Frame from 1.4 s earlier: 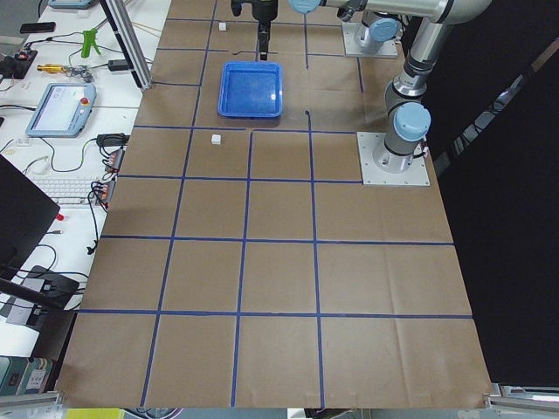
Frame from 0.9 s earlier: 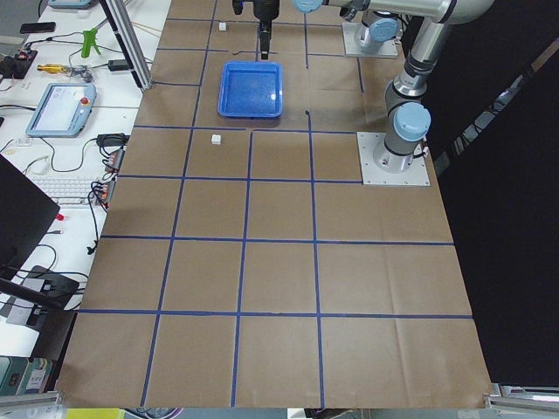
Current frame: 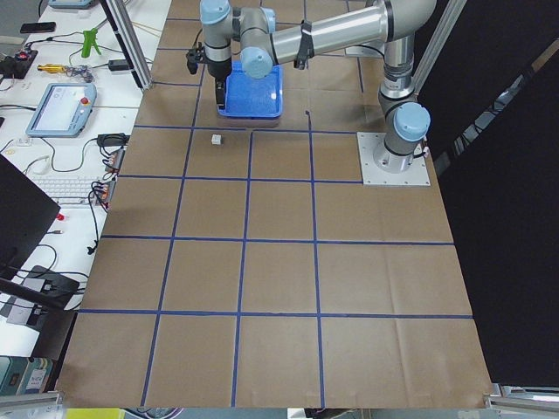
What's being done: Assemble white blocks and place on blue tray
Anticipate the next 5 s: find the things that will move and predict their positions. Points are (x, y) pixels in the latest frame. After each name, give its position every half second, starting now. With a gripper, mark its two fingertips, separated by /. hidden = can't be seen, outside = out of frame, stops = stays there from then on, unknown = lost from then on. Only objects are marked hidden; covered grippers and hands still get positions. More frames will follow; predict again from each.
small white block: (216, 139) (216, 139) (216, 139) (216, 139) (232, 117) (249, 93) (253, 91) stops
robot's left gripper: (223, 107)/(225, 90) (211, 139)/(214, 122) (213, 149)/(216, 134) (214, 143)/(215, 137) (226, 111)/(229, 106) (245, 93)/(251, 90) (254, 93)/(261, 93) (252, 93)/(260, 94) (249, 91)/(264, 92) (249, 75)/(269, 74) (248, 59)/(268, 52)
robot's right gripper: outside outside outside outside outside outside (236, 2)/(218, 1) (236, 19)/(219, 18) (235, 26)/(218, 25) stops

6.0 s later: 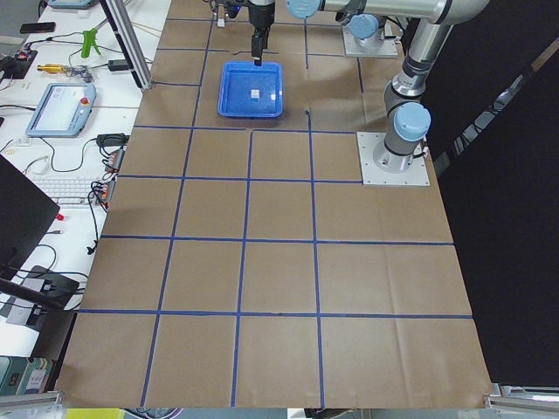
small white block: (221, 23) (225, 21) (229, 19) (236, 39) (244, 60) (248, 71) (251, 80) (253, 83) (254, 85) stops
robot's right gripper: (226, 24)/(220, 23) (226, 17)/(219, 16) (236, 22)/(229, 22) (246, 38)/(239, 38) (250, 62)/(242, 61) (256, 74)/(248, 74) (257, 83)/(250, 82) (258, 86)/(251, 86) (260, 88)/(253, 87) stops

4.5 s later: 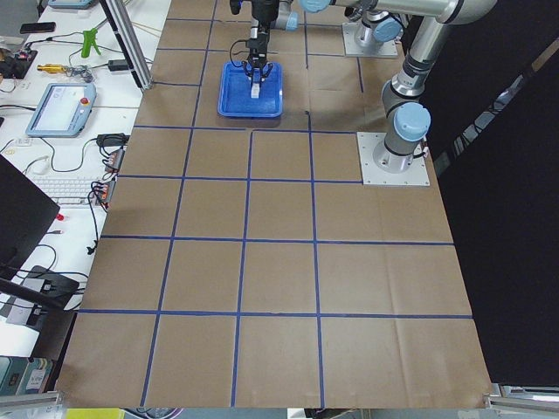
robot's right gripper: (261, 89)/(254, 88) (262, 90)/(255, 89) (262, 90)/(255, 89) (262, 90)/(254, 89) (261, 91)/(254, 90) (261, 91)/(254, 91) (263, 91)/(252, 90) (266, 90)/(250, 89) (263, 88)/(246, 87) (256, 82)/(237, 79) (251, 70)/(232, 66)

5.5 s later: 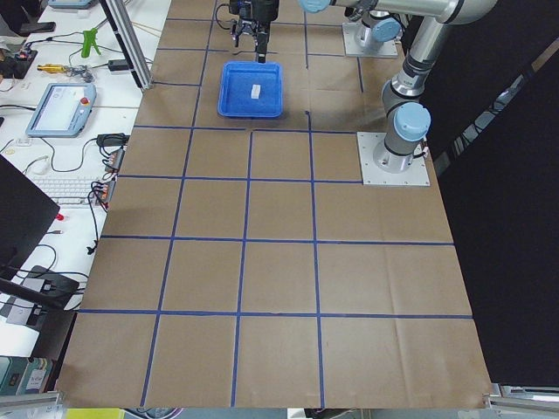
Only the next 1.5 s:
robot's right gripper: (257, 53)/(240, 49) (263, 31)/(250, 25) (260, 8)/outside outside

